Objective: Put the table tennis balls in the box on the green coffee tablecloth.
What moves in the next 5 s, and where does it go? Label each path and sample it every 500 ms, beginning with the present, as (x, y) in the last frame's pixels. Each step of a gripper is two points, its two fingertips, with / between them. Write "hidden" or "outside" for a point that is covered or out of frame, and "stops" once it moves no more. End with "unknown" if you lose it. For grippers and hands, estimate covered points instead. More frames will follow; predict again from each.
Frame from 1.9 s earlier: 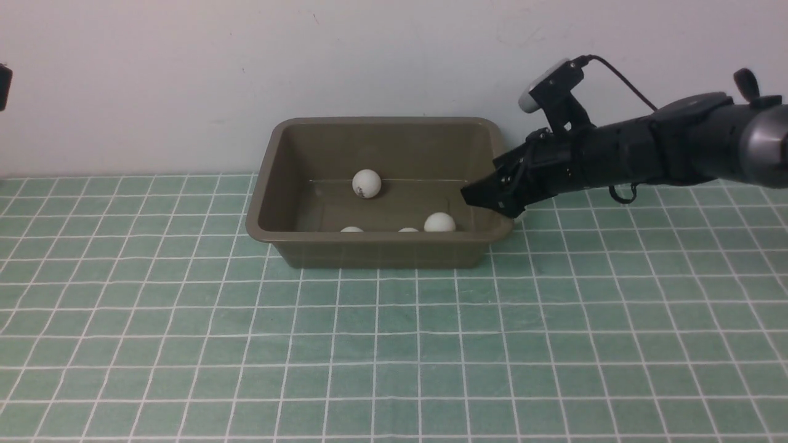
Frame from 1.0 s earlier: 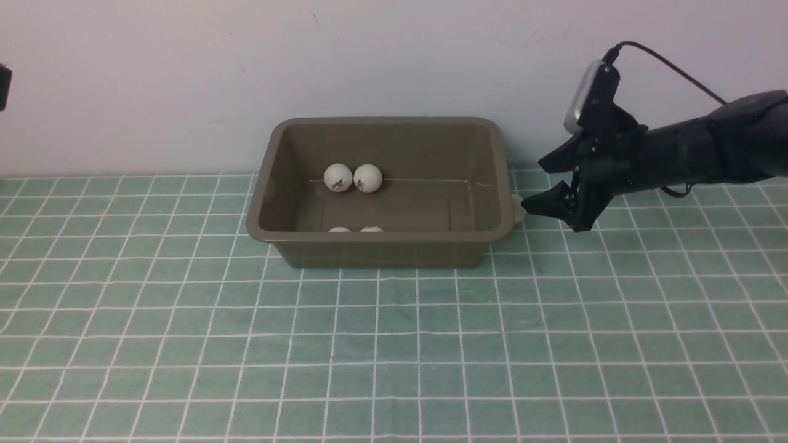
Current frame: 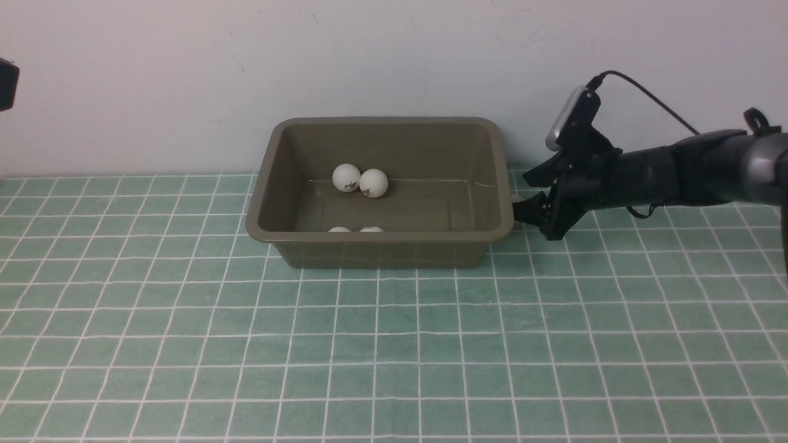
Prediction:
white table tennis ball: hidden (521, 198) (496, 181) (467, 179) (460, 207) (460, 189) (459, 178) stops
robot's left gripper: outside/(3, 69) outside/(14, 65) outside/(14, 65) outside/(14, 68) outside/(16, 69) outside/(17, 69) outside/(31, 59) outside/(36, 56) outside/(61, 46) (18, 13)/(76, 39) (20, 12)/(79, 38)
robot's right gripper: (503, 206)/(518, 178) (486, 227)/(499, 202) (524, 159)/(539, 142) (444, 197)/(453, 178) outside outside outside outside outside outside outside

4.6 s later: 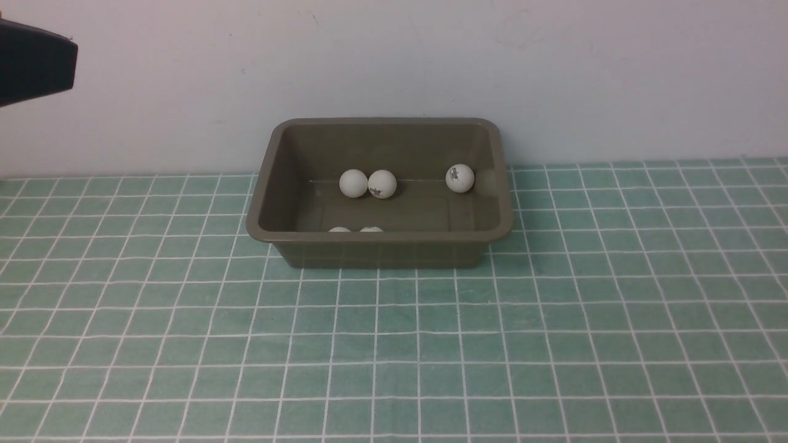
robot's left gripper: (20, 13)/(78, 38) (21, 14)/(79, 39) (40, 23)/(95, 46) (57, 38)/(108, 62) (58, 39)/(108, 63) (62, 36)/(112, 59) (70, 29)/(118, 51) (58, 106)/(110, 139) (40, 294)/(98, 311) (48, 401)/(105, 418) (42, 399)/(100, 415)

